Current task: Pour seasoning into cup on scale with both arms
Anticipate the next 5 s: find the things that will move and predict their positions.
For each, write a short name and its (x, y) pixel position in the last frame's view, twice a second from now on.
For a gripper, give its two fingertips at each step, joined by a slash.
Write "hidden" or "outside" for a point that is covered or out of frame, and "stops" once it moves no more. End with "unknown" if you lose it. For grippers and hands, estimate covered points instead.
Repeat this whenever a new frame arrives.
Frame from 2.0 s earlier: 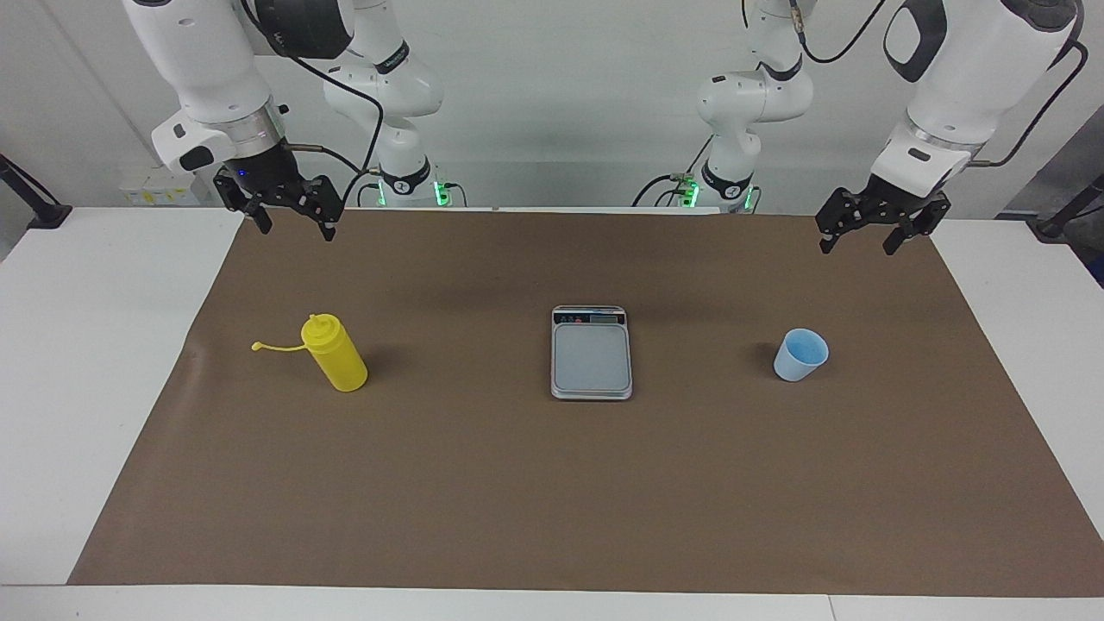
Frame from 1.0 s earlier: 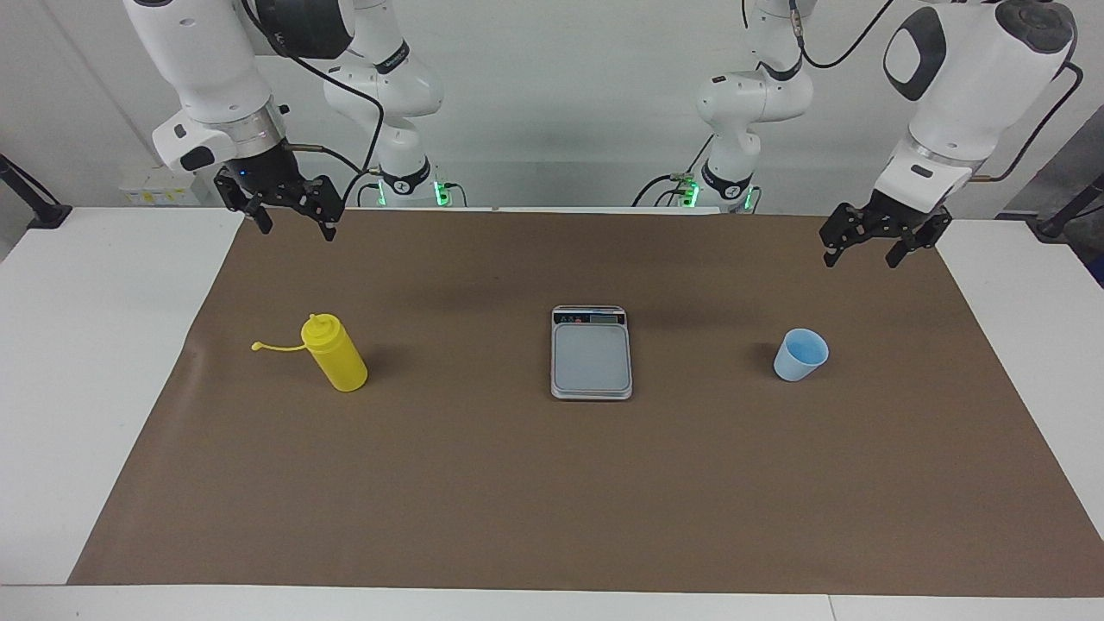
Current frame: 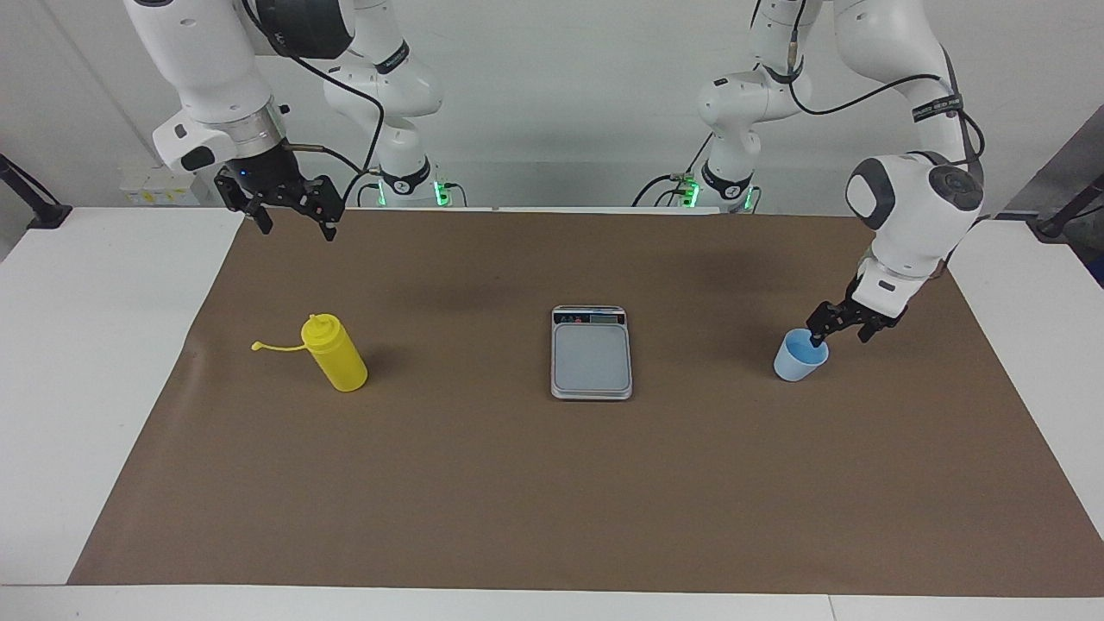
light blue cup: (800, 354) (800, 354) (800, 354) (813, 353) (816, 344) (742, 329) (640, 323) (602, 340) (595, 350) stops
robot's left gripper: (819, 345)/(864, 339) (808, 353)/(850, 347) (808, 358)/(829, 355) (823, 357)/(825, 356) (853, 346)/(855, 345) (761, 335)/(763, 335) (656, 326)/(658, 326) (616, 346)/(617, 346) (614, 356)/(616, 355) (612, 362)/(614, 362) (605, 364)/(634, 363)

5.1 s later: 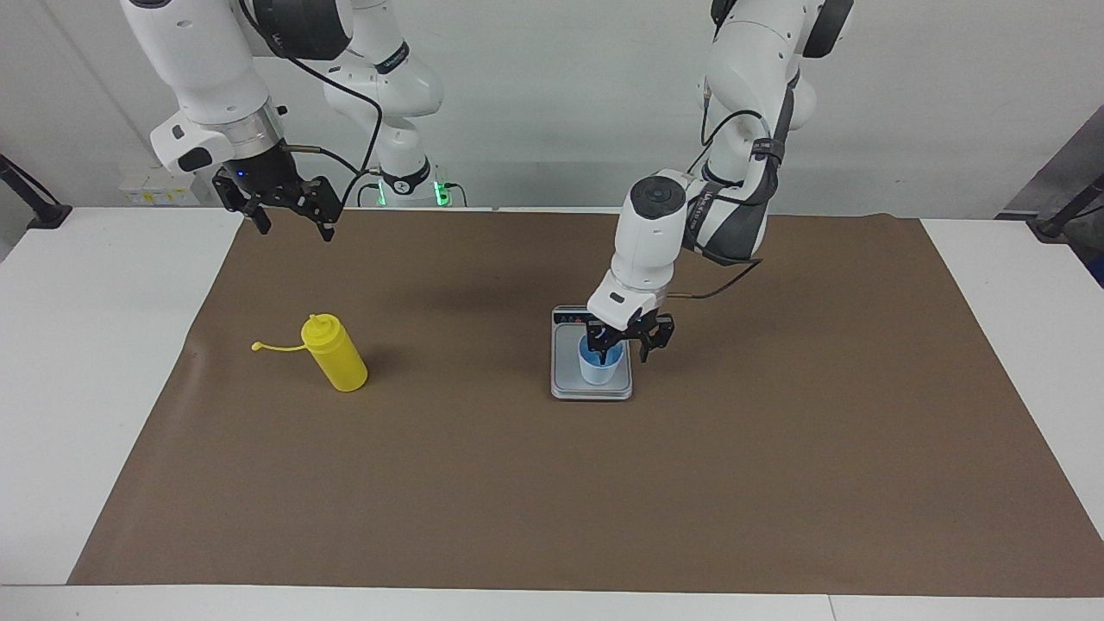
robot's left gripper: (606, 364)/(644, 361) (682, 344)/(736, 339) (766, 328)/(822, 327) (822, 293)/(881, 295) (835, 252)/(897, 254) (840, 239)/(902, 242) stops
robot's right gripper: (268, 229)/(327, 236) (257, 232)/(316, 241) (200, 257)/(245, 278) (135, 322)/(167, 355) (169, 362)/(189, 397) (221, 367)/(237, 405) (269, 361)/(278, 401) (304, 348)/(306, 391) (324, 342)/(322, 385) (339, 341)/(336, 380) (344, 357)/(341, 385)

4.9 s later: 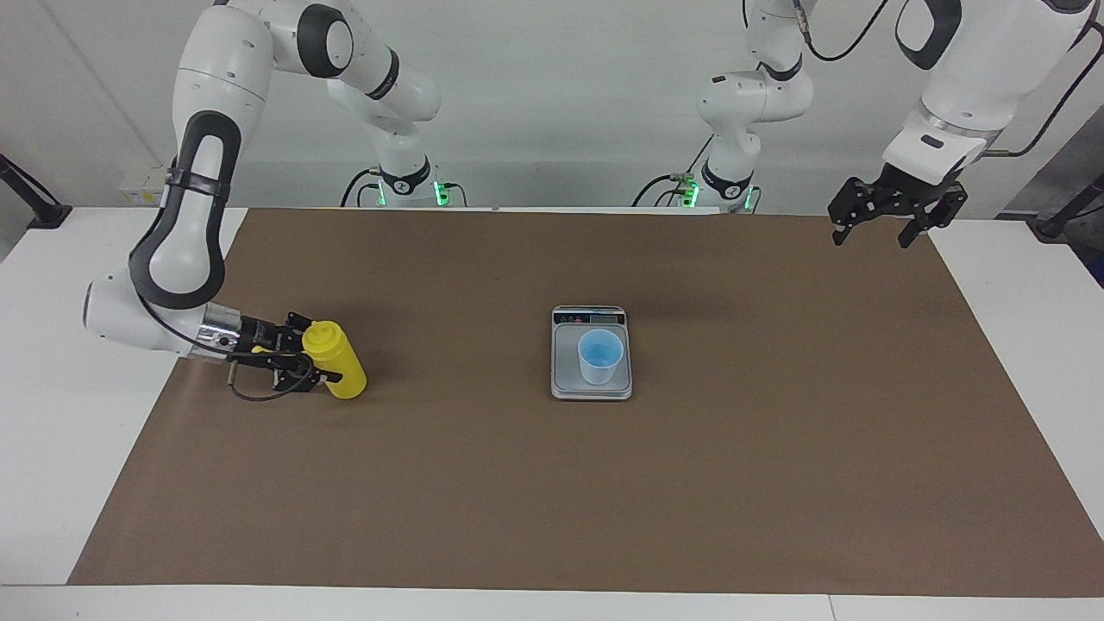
yellow squeeze bottle: (335, 359) (372, 387) (427, 398) (466, 401) (503, 404) (523, 403) (536, 407) (550, 401) (560, 379) stops
robot's right gripper: (342, 351)/(340, 379) (380, 383)/(375, 408) (428, 393)/(425, 418) (462, 396)/(465, 421) (507, 394)/(515, 416) (508, 398)/(519, 418) (526, 403)/(543, 419) (542, 400)/(565, 411) (544, 382)/(571, 389) stops

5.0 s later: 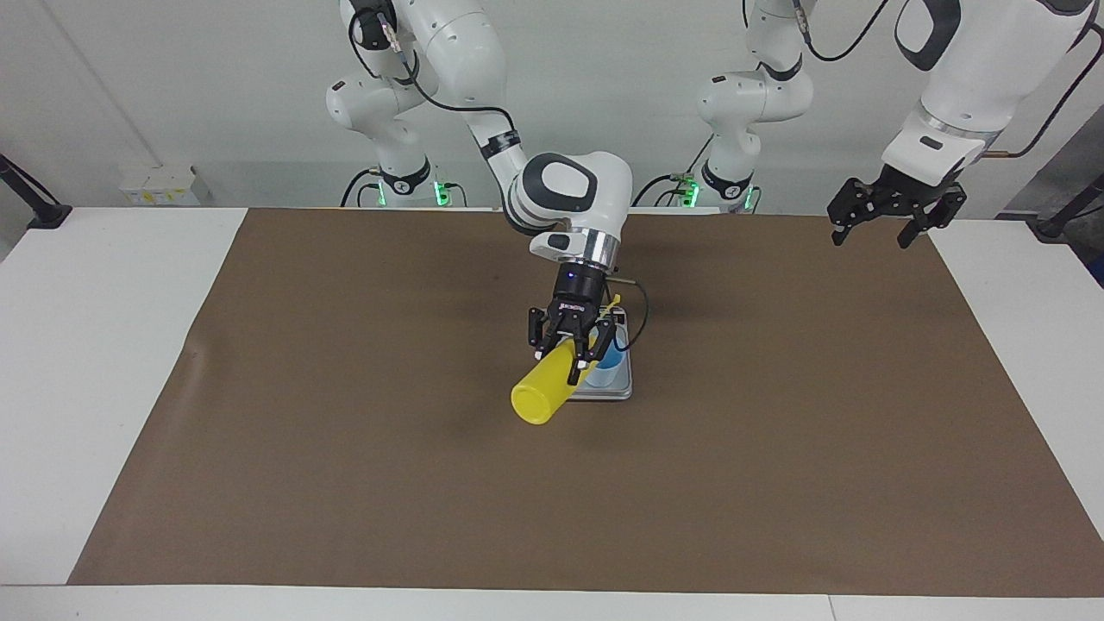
yellow squeeze bottle: (555, 378) (532, 379) (468, 391) (434, 396) (395, 393) (367, 378) (353, 353) (348, 340) (348, 345) (341, 349) (340, 350)
robot's right gripper: (543, 379)/(571, 385) (524, 379)/(548, 386) (464, 388)/(469, 402) (431, 394)/(419, 413) (403, 391)/(387, 414) (375, 374)/(361, 399) (363, 348)/(353, 372) (359, 335)/(351, 357) (352, 320)/(339, 360) (313, 316)/(300, 355) (249, 316)/(238, 353)

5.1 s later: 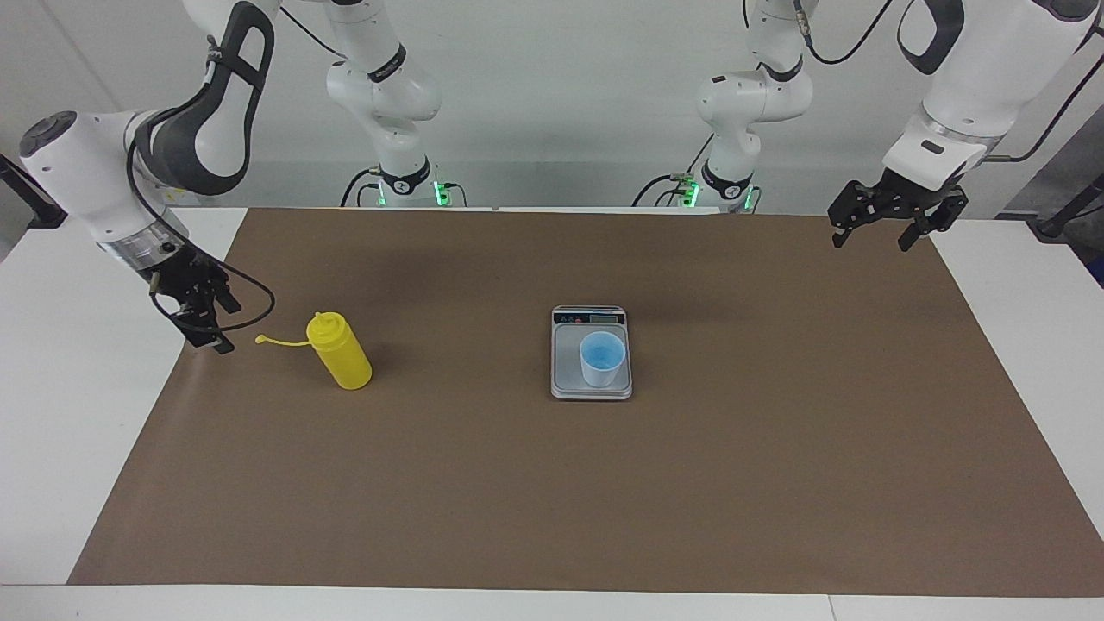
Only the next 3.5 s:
robot's right gripper: (234, 312)/(228, 349) (239, 289)/(263, 316) (291, 271)/(344, 285) (270, 235)/(330, 245) (279, 227)/(340, 235) (293, 232)/(352, 238) stops

